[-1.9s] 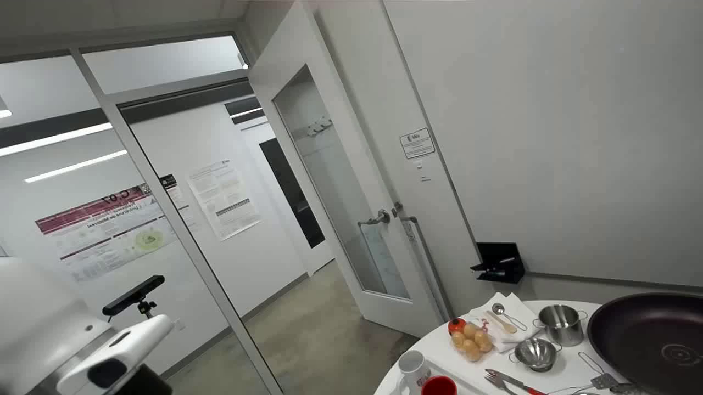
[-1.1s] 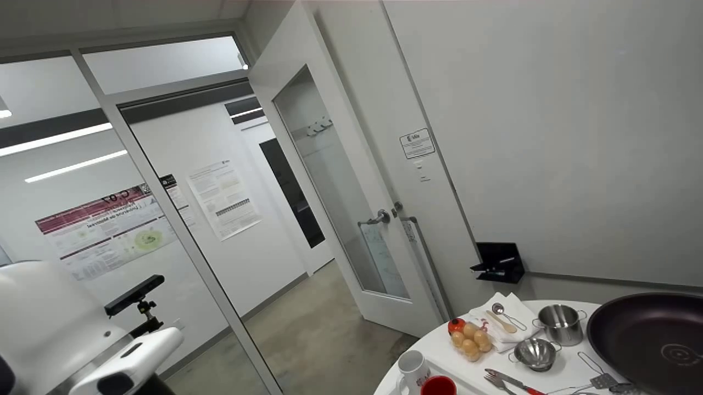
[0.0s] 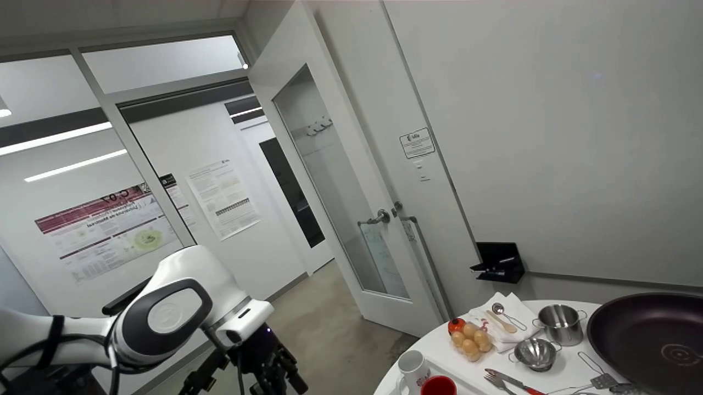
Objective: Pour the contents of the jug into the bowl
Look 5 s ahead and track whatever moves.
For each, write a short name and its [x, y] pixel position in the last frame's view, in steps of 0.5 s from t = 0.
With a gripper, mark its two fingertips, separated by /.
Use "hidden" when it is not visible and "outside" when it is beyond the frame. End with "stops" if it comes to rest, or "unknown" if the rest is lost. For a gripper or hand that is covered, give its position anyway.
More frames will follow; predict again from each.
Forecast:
gripper: outside/[306, 392] outside outside outside outside outside outside outside outside outside outside

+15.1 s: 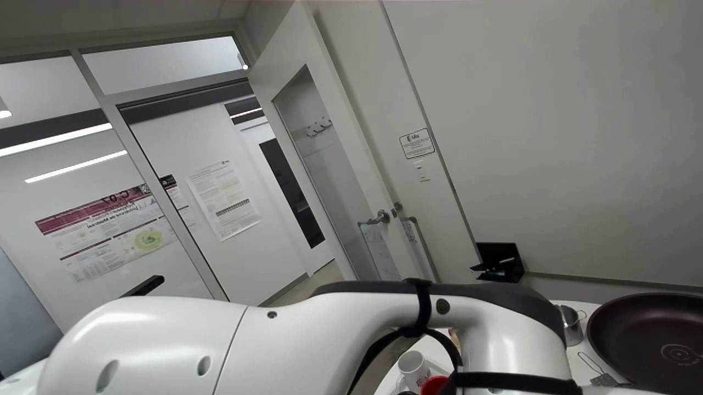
translucent white plastic jug: hidden hidden hidden hidden hidden hidden hidden hidden [469, 394] [477, 394] [486, 394]

